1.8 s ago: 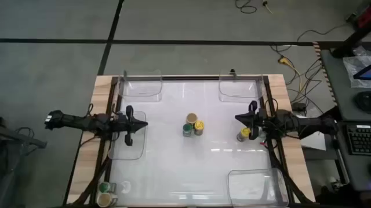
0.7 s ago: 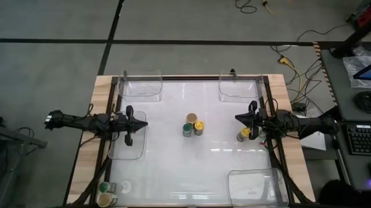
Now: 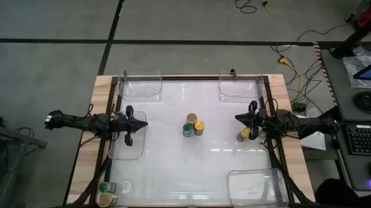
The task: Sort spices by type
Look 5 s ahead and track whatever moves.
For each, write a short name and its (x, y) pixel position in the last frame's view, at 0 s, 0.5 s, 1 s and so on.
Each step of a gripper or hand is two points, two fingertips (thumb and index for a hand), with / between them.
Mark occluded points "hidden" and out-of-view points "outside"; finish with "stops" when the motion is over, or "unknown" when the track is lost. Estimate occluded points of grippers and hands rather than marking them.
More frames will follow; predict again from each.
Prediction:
robot's right gripper: (234, 118)/(234, 118) (234, 118)/(234, 118) (234, 118)/(234, 118) (234, 118)/(234, 118) (234, 118)/(234, 118) (236, 115)/(236, 115) (216, 127)/(217, 121) (198, 136)/(199, 123) (198, 135)/(200, 121) (199, 132)/(200, 118) (198, 132)/(197, 120)

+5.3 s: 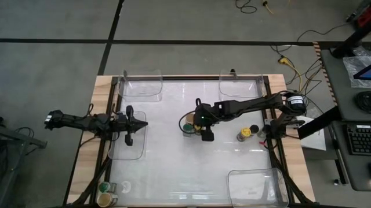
yellow-lidded spice jar: (198, 128) hidden (234, 87) (232, 87) (228, 87) (226, 90) stops
robot's right gripper: (198, 131)/(197, 121) (202, 126)/(202, 118) (228, 94)/(232, 86) (232, 84)/(236, 78) (226, 88)/(228, 82) (224, 89)/(226, 83) (225, 91)/(227, 84) (225, 91)/(227, 83) (224, 83)/(228, 73) (228, 119)/(229, 105) (233, 137)/(227, 123)

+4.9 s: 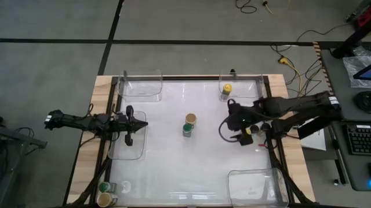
robot's right gripper: (230, 137)/(225, 122) (244, 140)/(237, 128) (248, 140)/(240, 128) (251, 139)/(240, 129) (253, 136)/(241, 129) (252, 137)/(239, 130) (251, 137)/(239, 131) (249, 136)/(242, 131) (252, 135)/(242, 129) (250, 135)/(241, 129) (238, 127)/(232, 120)

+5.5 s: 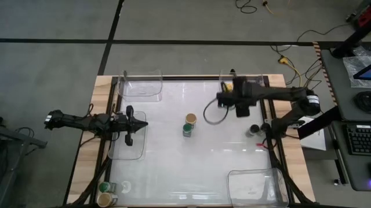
robot's right gripper: (241, 98)/(240, 89) (248, 92)/(247, 84) (243, 90)/(242, 82) (242, 91)/(242, 84) (240, 92)/(240, 85) (238, 92)/(238, 85) (238, 92)/(237, 85) (237, 92)/(237, 85) (237, 92)/(237, 85) (237, 94)/(237, 84) (239, 95)/(239, 85)

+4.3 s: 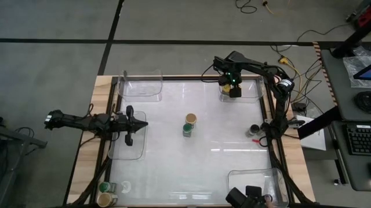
human hand: (261, 207)/(267, 197) (263, 207)/(269, 198) (265, 207)/(272, 195) (268, 203)/(276, 189) (266, 202)/(274, 187) (266, 202)/(273, 187) (265, 202)/(273, 187) (269, 202)/(278, 188) outside outside outside
robot's right gripper: (237, 93)/(237, 84) (239, 95)/(238, 85) (241, 92)/(241, 83) (246, 85)/(245, 75) (243, 85)/(243, 76) (243, 85)/(242, 76) (242, 86)/(241, 76) (244, 83)/(243, 73) (238, 85)/(239, 74) (232, 104)/(233, 91) (232, 132)/(235, 118)

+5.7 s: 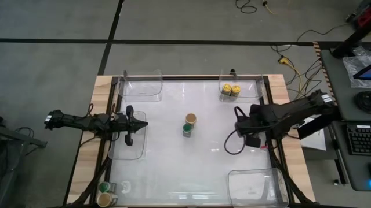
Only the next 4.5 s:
black-lidded spice jar: hidden hidden hidden hidden hidden (228, 133) (220, 146) (211, 159) (219, 177) (229, 187)
robot's right gripper: (250, 134)/(252, 121) (253, 135)/(254, 122) (254, 136)/(255, 123) (255, 136)/(255, 125) (253, 134)/(253, 127) (234, 134)/(235, 127) (219, 139)/(218, 130) (215, 157)/(213, 148) (227, 178)/(225, 169) (245, 190)/(243, 180)

